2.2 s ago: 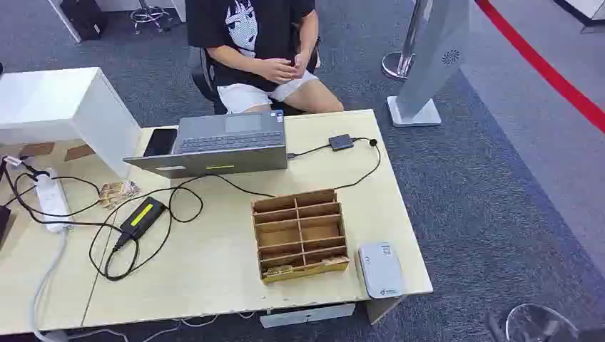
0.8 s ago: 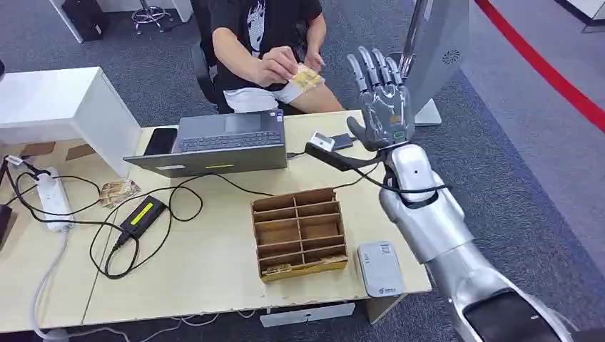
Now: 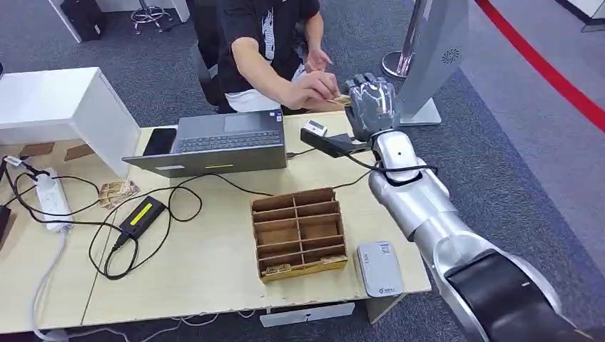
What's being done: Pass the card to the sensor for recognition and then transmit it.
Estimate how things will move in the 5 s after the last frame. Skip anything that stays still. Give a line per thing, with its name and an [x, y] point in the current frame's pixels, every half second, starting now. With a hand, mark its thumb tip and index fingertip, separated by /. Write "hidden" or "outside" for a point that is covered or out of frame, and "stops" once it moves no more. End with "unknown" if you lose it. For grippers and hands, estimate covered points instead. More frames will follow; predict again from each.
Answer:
yellow printed card: [343, 99] [345, 97] [381, 163] [383, 214] [374, 235] [365, 250] [369, 211] [341, 173] [313, 134] [290, 104] hidden
five-fingered robot hand: [347, 105]/[348, 83] [346, 102]/[347, 91] [379, 168]/[378, 158] [389, 218]/[387, 210] [381, 238]/[377, 229] [370, 253]/[365, 242] [375, 214]/[372, 203] [346, 177]/[342, 165] [317, 140]/[312, 126] [292, 111]/[285, 84] [291, 125]/[277, 54]
human hand on the left: [331, 100]/[338, 94] [189, 108]/[178, 104] [112, 172]/[108, 183] [111, 185]/[111, 197] [184, 123]/[183, 132] [271, 45]/[269, 53] [279, 49]/[281, 57] [279, 68]/[283, 78] [280, 87]/[285, 99] [281, 95]/[288, 107] [288, 63]/[290, 71]
human hand on the right: [331, 62]/[319, 76] [333, 62]/[323, 74] [340, 70]/[332, 79] [339, 74]/[332, 82] [314, 63]/[303, 73] [283, 48]/[268, 62] [276, 44]/[270, 64] [289, 53]/[282, 68] [302, 62]/[293, 72] [313, 69]/[302, 75] outside

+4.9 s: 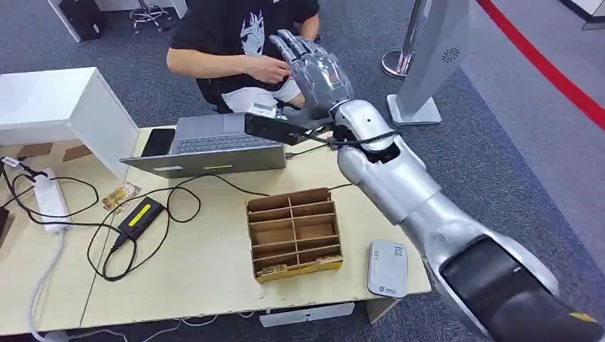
wooden compartment organizer: [296, 235] [296, 235] [296, 235] [296, 235] [296, 235] [296, 235] [298, 235] [301, 235] [327, 229] stops
five-fingered robot hand: [285, 111]/[271, 37] [310, 216]/[304, 164] [309, 261]/[299, 211] [310, 297]/[295, 249] [316, 295]/[302, 248] [321, 285]/[308, 244] [325, 276]/[315, 248] [328, 267]/[322, 253] [341, 250]/[334, 236] [340, 233]/[330, 215] [332, 189]/[328, 175]
human hand on the left: [287, 65]/[290, 73] [294, 58]/[297, 68] [283, 45]/[285, 55] [275, 37]/[276, 48] [280, 47]/[282, 57] [279, 49]/[281, 60] [279, 50]/[281, 61] [279, 51]/[281, 61] [280, 50]/[282, 61] [283, 54]/[288, 73] [286, 96]/[281, 127]
human hand on the right: outside [297, 57]/[291, 70] [287, 46]/[280, 60] [280, 39]/[272, 54] [283, 46]/[278, 62] [283, 48]/[277, 65] [283, 49]/[277, 66] [283, 49]/[278, 67] [284, 49]/[279, 67] [294, 53]/[287, 69] [309, 69]/[300, 80]

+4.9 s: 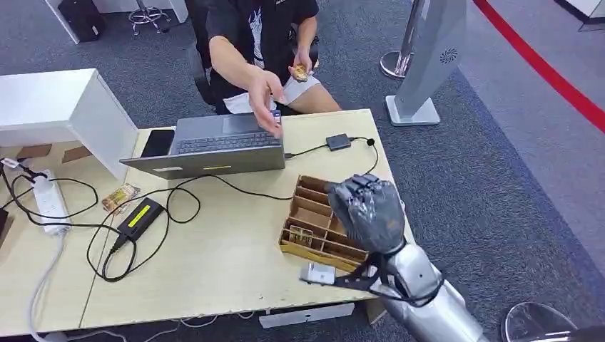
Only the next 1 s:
five-fingered robot hand: [333, 199]/[329, 187] [327, 150]/[325, 125] [321, 100]/[321, 63]
human hand on the left: [283, 99]/[278, 132] [298, 83]/[294, 107] [313, 68]/[311, 82]
human hand on the right: [308, 70]/[299, 80] [313, 64]/[305, 77] [317, 59]/[312, 74]

